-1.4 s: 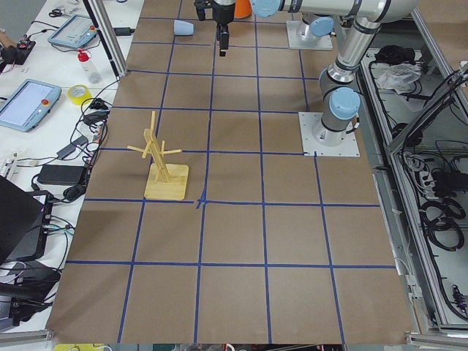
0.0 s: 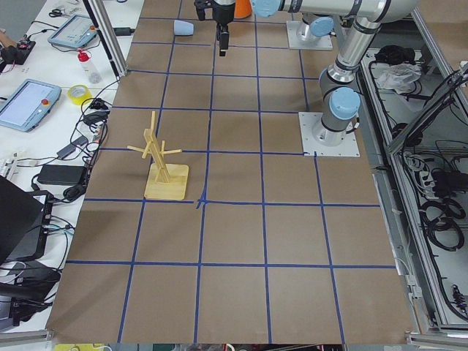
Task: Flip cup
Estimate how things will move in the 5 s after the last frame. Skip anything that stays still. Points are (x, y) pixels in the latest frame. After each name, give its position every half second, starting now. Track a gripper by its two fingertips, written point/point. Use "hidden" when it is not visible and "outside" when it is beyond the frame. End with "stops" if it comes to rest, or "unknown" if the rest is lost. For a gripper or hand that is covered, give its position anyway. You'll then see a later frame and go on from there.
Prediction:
robot's right gripper: outside outside outside (196, 9)/outside (195, 22)/(198, 12) (190, 30)/(194, 20) (189, 34)/(192, 24) (188, 36)/(191, 26) (188, 36)/(191, 26) (187, 35)/(189, 27) (180, 31)/(181, 24)

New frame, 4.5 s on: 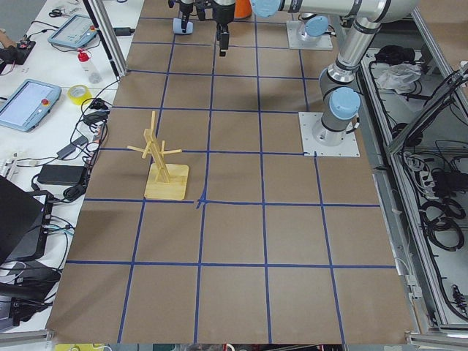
light blue cup: (183, 26) (176, 23) (174, 30) (178, 43) (183, 58) (188, 70) (193, 77) (197, 81) (201, 85) stops
robot's right gripper: (187, 35)/(189, 27) (181, 31)/(181, 24) (180, 38)/(179, 30) (183, 51)/(177, 41) (190, 62)/(180, 52) (199, 76)/(188, 68) (203, 81)/(191, 74) (207, 84)/(194, 79) (210, 87)/(198, 82) (212, 87)/(197, 81) (206, 74)/(190, 67)

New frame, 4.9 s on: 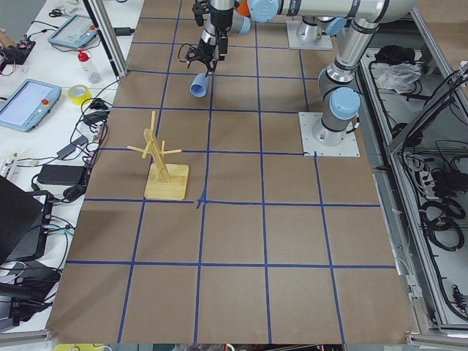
light blue cup: (200, 86) (203, 86) hidden hidden hidden hidden hidden (175, 92) (172, 107) (173, 117) (177, 120)
robot's left gripper: (221, 60)/(218, 46) (212, 70)/(208, 53) (196, 85)/(192, 66) (199, 92)/(194, 74) (204, 92)/(199, 74) (203, 82)/(201, 73) (193, 68)/(192, 68) (178, 77)/(177, 76) (173, 102)/(173, 102) (176, 111)/(177, 109) (174, 113)/(178, 103)
robot's right gripper: (208, 79)/(192, 72) (201, 51)/(187, 42) (201, 19)/(193, 8) (205, 4)/outside outside outside outside outside outside outside (222, 3)/outside

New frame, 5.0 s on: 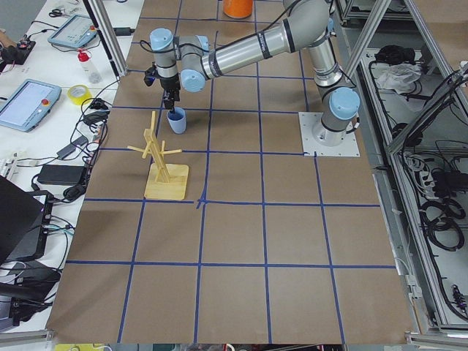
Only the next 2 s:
robot's left gripper: (174, 113)/(178, 102) (180, 86)/(186, 73) (205, 60)/(212, 47) (219, 60)/(222, 46) (222, 54)/(222, 40)

